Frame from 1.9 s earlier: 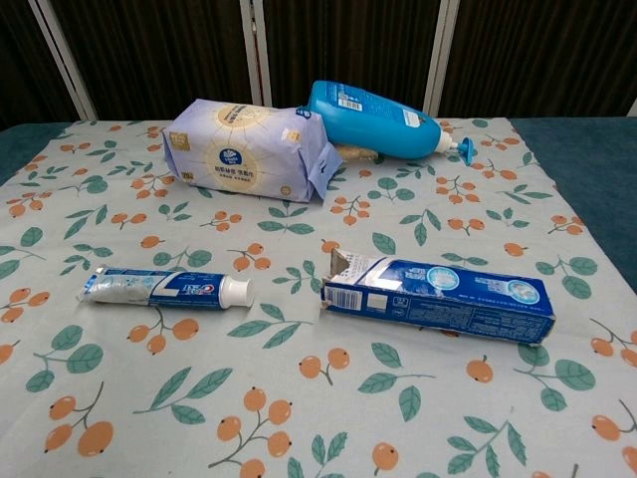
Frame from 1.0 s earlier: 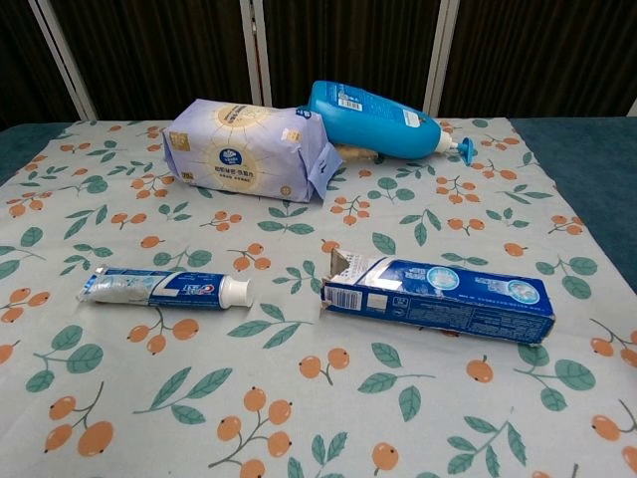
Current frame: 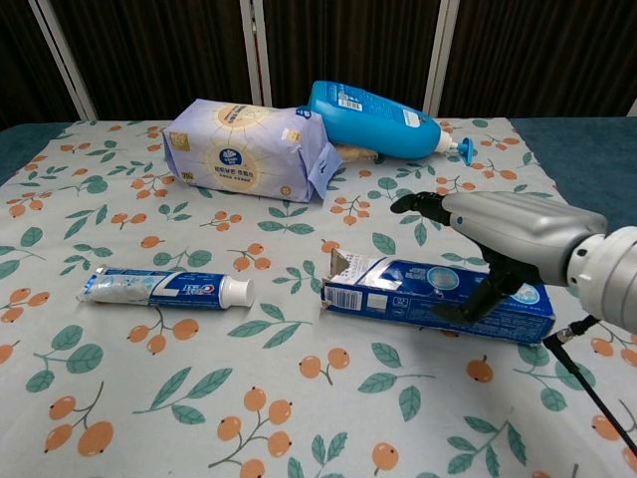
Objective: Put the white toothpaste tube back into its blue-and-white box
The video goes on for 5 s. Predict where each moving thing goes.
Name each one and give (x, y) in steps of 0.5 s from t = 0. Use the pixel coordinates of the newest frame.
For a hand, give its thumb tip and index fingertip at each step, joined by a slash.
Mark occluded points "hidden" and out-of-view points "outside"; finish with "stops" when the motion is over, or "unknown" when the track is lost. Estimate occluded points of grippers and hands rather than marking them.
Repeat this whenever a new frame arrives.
white and blue toothpaste tube: (166, 289) (166, 289) (166, 289) (166, 289) (166, 289) (166, 289) (166, 289) (168, 289) (165, 232) (222, 45) (261, 11)
blue-and-white toothpaste box: (437, 298) (437, 298) (437, 302) (436, 298) (454, 254) (474, 221) (485, 218) (491, 217) (496, 211) (475, 196) (465, 177)
left robot hand: outside outside outside outside outside (77, 279)/(121, 218) (100, 301)/(142, 245) (129, 306)/(156, 265) (137, 245)/(154, 213) outside (207, 4)/(225, 0)
right robot hand: (435, 310)/(393, 208) (441, 319)/(403, 223) (443, 323)/(420, 261) (440, 318)/(423, 263) (460, 276)/(443, 213) (480, 244)/(463, 177) (490, 240)/(472, 174) (497, 239)/(478, 172) (503, 233)/(485, 167) (481, 218)/(469, 151) (469, 199)/(469, 128)

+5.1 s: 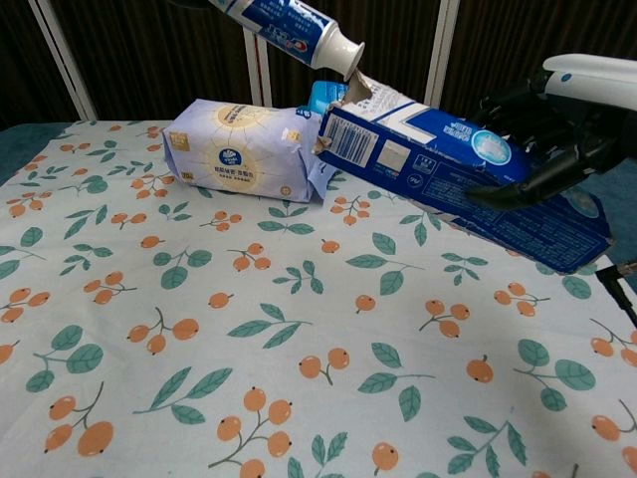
white and blue toothpaste tube: (267, 13) (275, 26) (263, 42) (307, 53) (366, 38) hidden hidden hidden hidden hidden hidden
blue-and-white toothpaste box: (464, 173) (470, 166) (475, 166) (470, 148) (468, 96) (482, 57) (494, 17) (534, 2) (600, 0) (607, 0) (619, 0)
left robot hand: (207, 4)/(225, 0) (213, 16)/(232, 0) (206, 29)/(227, 0) (247, 32)/(273, 4) (309, 8)/(330, 0) outside outside outside outside outside outside
right robot hand: (468, 195)/(470, 123) (474, 186)/(480, 115) (479, 185)/(485, 115) (475, 169)/(487, 99) (473, 119)/(503, 47) (479, 62)/(521, 10) (491, 14)/(532, 0) outside outside outside outside

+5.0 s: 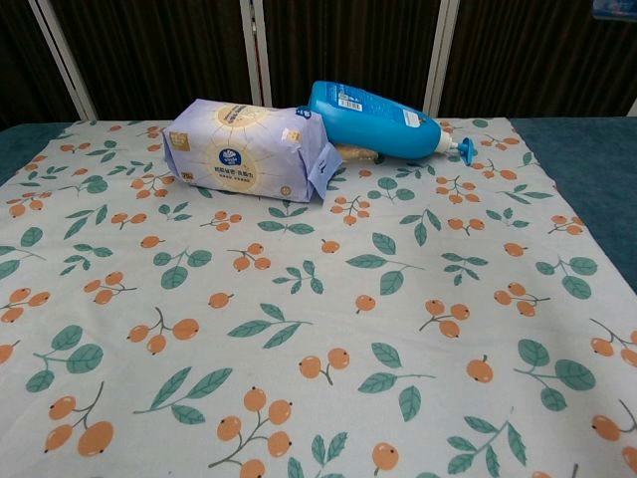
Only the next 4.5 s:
blue-and-white toothpaste box: (619, 0) (589, 0) (571, 0) (562, 0) (562, 0) (591, 0) (594, 108) (580, 230) (550, 285) (522, 315)
right robot hand: outside outside outside outside outside outside (595, 168)/(629, 110) (582, 254)/(582, 175) (559, 309)/(523, 225) (552, 328)/(501, 227)

